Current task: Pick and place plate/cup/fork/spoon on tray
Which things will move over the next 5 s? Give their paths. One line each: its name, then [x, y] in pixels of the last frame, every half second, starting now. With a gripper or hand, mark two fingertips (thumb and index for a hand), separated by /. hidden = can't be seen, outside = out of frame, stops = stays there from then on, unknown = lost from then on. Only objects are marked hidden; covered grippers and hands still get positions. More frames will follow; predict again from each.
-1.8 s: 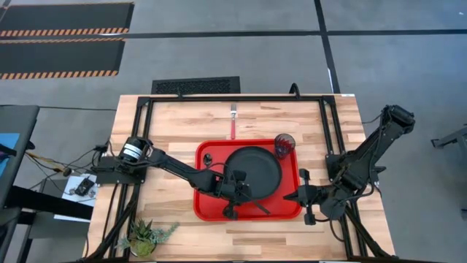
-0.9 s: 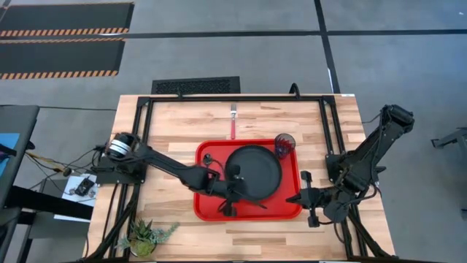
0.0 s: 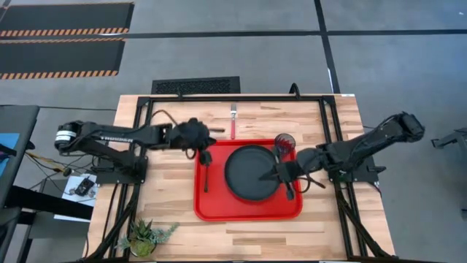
robot's left gripper: [216, 141]/[216, 141] [222, 124]/[222, 125] [226, 117]/[230, 120] [231, 118]/[234, 122] [229, 117]/[232, 121] [236, 116]/[236, 117] [235, 121]/[235, 121] [238, 117]/[238, 117] [234, 118]/[234, 118] [226, 107]/[226, 107] [209, 111]/[209, 111]
robot's right gripper: [259, 179]/[259, 179] [256, 170]/[256, 170] [260, 163]/[260, 163] [261, 164]/[261, 164] [261, 164]/[261, 164] [261, 166]/[261, 166] [261, 166]/[261, 166] [261, 166]/[261, 165] [261, 166]/[261, 165] [260, 155]/[260, 155] [246, 130]/[246, 129]

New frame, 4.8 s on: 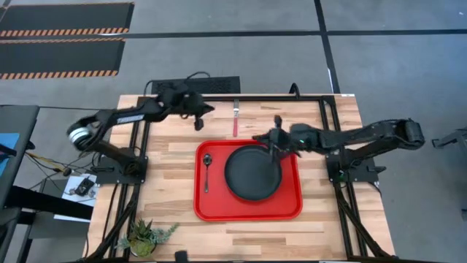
hand on the right: outside outside outside [271, 253]/[266, 246] [263, 247]/[258, 241] [259, 244]/[254, 238] [253, 241]/[249, 234] [250, 240]/[247, 232] [254, 240]/[249, 233] [257, 240]/[251, 234] [264, 240]/[257, 233]
robot's left gripper: [215, 108]/[215, 108] [203, 115]/[203, 115] [202, 115]/[202, 115] [202, 115]/[202, 115] [202, 115]/[202, 115] [202, 115]/[202, 115] [202, 115]/[202, 115] [202, 116]/[202, 116] [202, 117]/[202, 117] [203, 116]/[203, 116] [207, 117]/[207, 117]
robot's right gripper: [253, 137]/[253, 137] [243, 121]/[243, 121] [242, 119]/[242, 119] [242, 117]/[242, 117] [240, 116]/[240, 116] [238, 115]/[238, 115] stops

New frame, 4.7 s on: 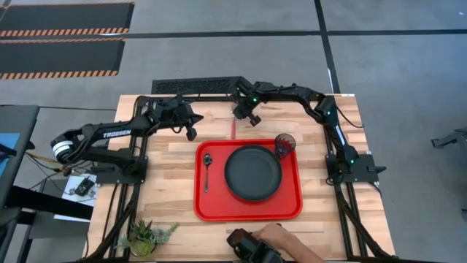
pink-handled fork: [234, 121] [227, 123] [227, 123] [226, 123] [224, 122] [219, 122] [212, 121] [210, 132] [213, 153] [215, 167] [215, 169]
hand on the right: [258, 240]/[252, 234] [266, 240]/[260, 232] [290, 252]/[285, 245] outside outside outside outside outside outside outside outside
robot's left gripper: [203, 117]/[203, 117] [211, 117]/[211, 117] [222, 122]/[223, 124] [224, 117]/[230, 121] [223, 119]/[228, 123] [217, 119]/[220, 121] [215, 119]/[215, 119] [216, 127]/[216, 128] [216, 158]/[217, 158] [215, 167]/[216, 167] [215, 166]/[216, 166]
robot's right gripper: [238, 116]/[237, 115] [237, 110]/[237, 110] [250, 96]/[250, 96] [262, 96]/[262, 96] [264, 96]/[264, 96] [265, 98]/[265, 98] stops

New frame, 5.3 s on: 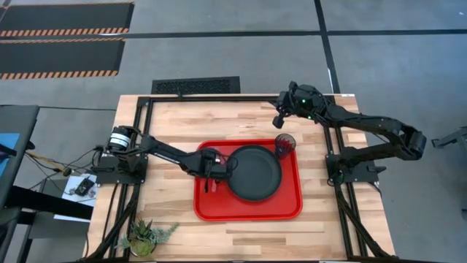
robot's left gripper: [216, 167]/[217, 167] [215, 168]/[216, 168] [214, 169]/[217, 169] [211, 164]/[215, 164] [224, 147]/[225, 147] [220, 140]/[220, 140] [204, 138]/[204, 138] [189, 138]/[189, 138] [183, 136]/[183, 136] [181, 136]/[181, 136] [183, 145]/[183, 145]
robot's right gripper: [267, 100]/[267, 100] [267, 100]/[267, 100] [267, 100]/[267, 100] [267, 100]/[267, 100] [268, 106]/[268, 106] [273, 118]/[273, 118] [280, 137]/[280, 137] [284, 145]/[284, 144] [297, 142]/[297, 142] [293, 142]/[293, 142] [293, 141]/[293, 141]

